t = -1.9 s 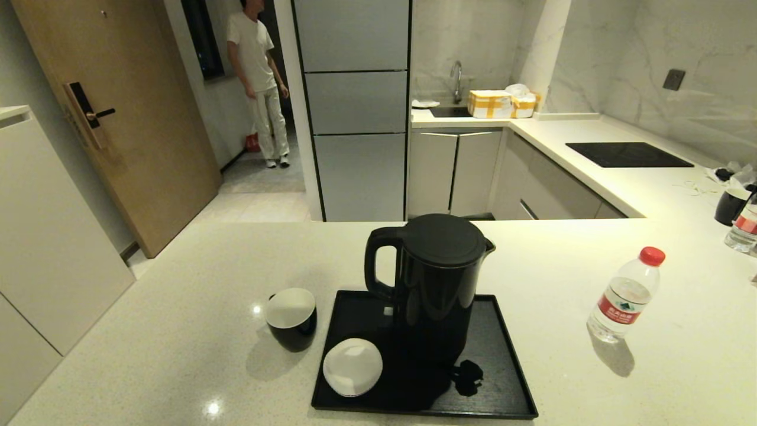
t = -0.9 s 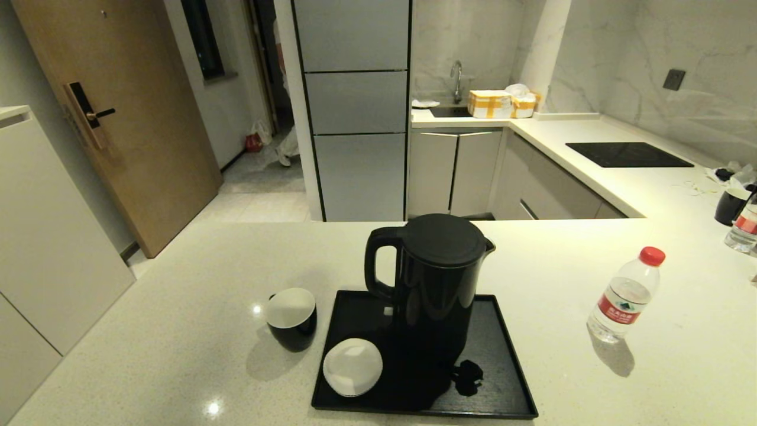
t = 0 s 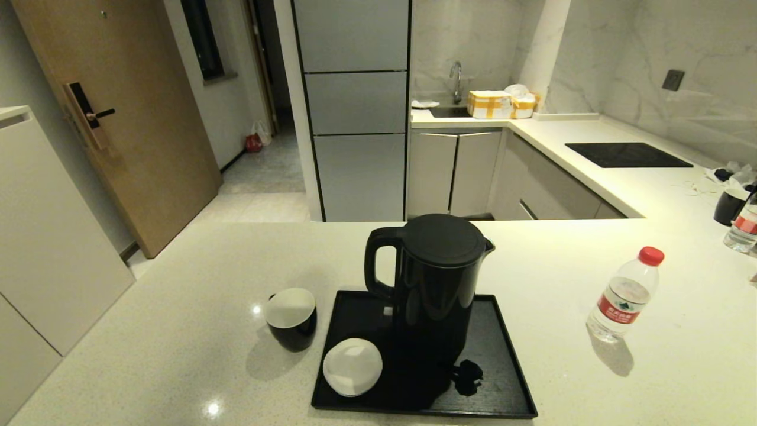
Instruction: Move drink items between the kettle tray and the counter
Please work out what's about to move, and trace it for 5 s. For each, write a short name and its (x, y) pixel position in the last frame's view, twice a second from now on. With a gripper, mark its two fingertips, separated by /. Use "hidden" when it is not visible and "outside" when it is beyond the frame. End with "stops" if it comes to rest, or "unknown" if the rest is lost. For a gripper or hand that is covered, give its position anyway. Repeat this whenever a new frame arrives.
clear water bottle with red cap: (623, 297) (623, 297) (623, 297) (623, 297) (624, 297) (625, 296) (626, 296) (615, 291) (568, 277) (525, 279) (512, 294)
robot's right gripper: outside (731, 417)/(734, 418) (663, 360)/(665, 361) (626, 333)/(657, 342) (606, 310)/(657, 324) (592, 283)/(647, 298) (595, 279)/(639, 291) (603, 278)/(632, 286) (544, 269)/(576, 269) (495, 275)/(524, 273) (481, 291)/(508, 290)

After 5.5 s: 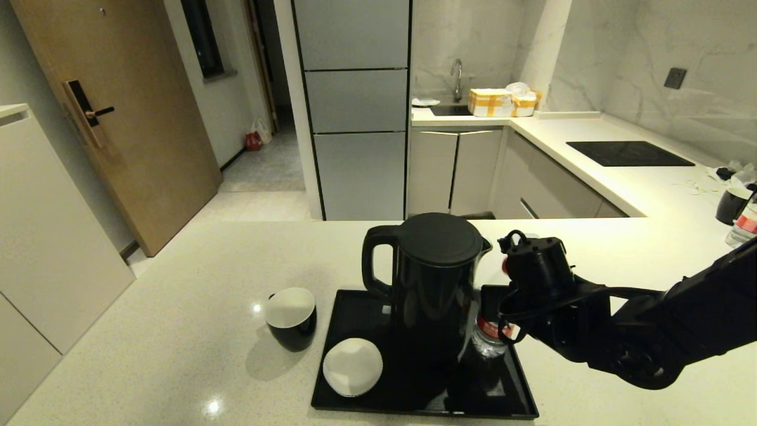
robot's left gripper: outside outside outside outside outside outside outside outside outside (165, 391)/(168, 392) (233, 393)/(252, 407)
robot's right gripper: (473, 295)/(513, 294) (473, 296)/(523, 295) (511, 287)/(561, 288) (700, 262)/(702, 262) outside outside outside outside stops

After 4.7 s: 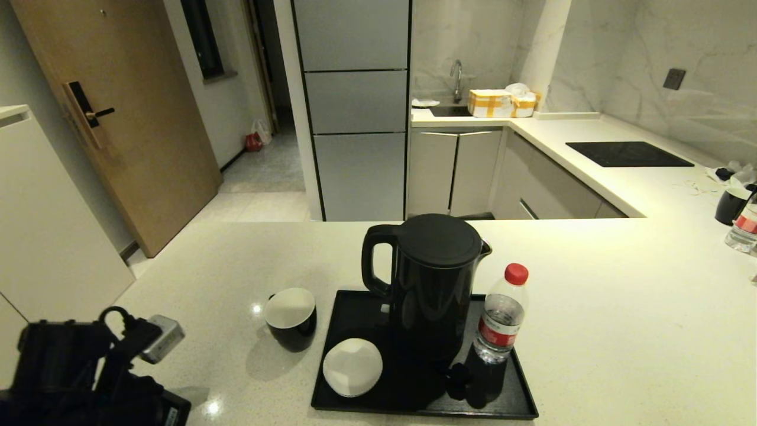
black cup with white interior: (291, 319) (291, 319) (291, 319) (291, 319) (293, 317) (293, 317) (295, 315) (296, 313) (296, 312) (303, 314) (305, 313)
robot's left gripper: (199, 396)/(201, 397) (245, 371)/(271, 388) (256, 345)/(293, 368) (262, 332)/(302, 356) (268, 314)/(309, 338) (275, 315)/(316, 339) (277, 308)/(318, 329) (279, 305)/(320, 326) (282, 309)/(318, 326) (288, 312)/(324, 329) (288, 310)/(326, 327)

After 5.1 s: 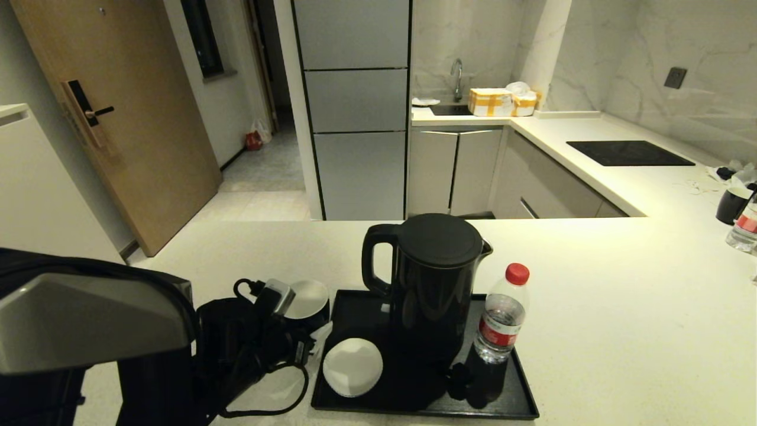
black cup with white interior: (305, 312) (322, 319) (335, 325) (344, 337) (352, 346) stops
robot's left gripper: (289, 310)/(327, 328) (304, 317)/(343, 339) (316, 324)/(355, 348) (324, 337)/(363, 363) (333, 343)/(371, 370) (333, 347)/(371, 376) (332, 351)/(375, 384) (327, 357)/(372, 393) (316, 366)/(363, 405) (297, 369)/(347, 409) (230, 335)/(290, 354)

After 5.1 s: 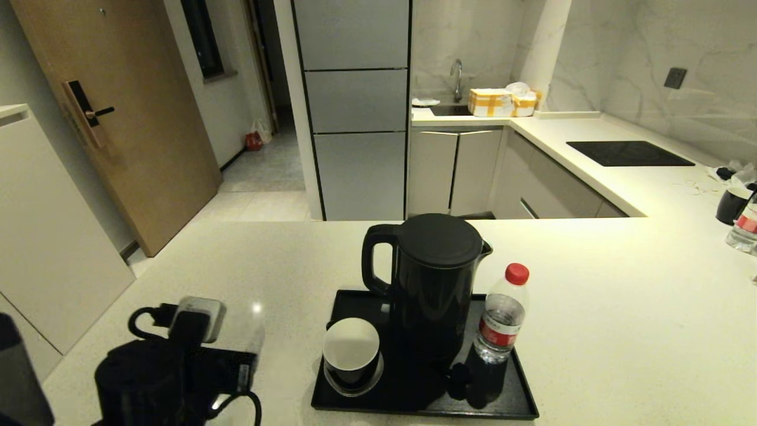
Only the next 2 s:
robot's left gripper: (204, 325)/(256, 332) (82, 260)/(85, 259) outside outside outside

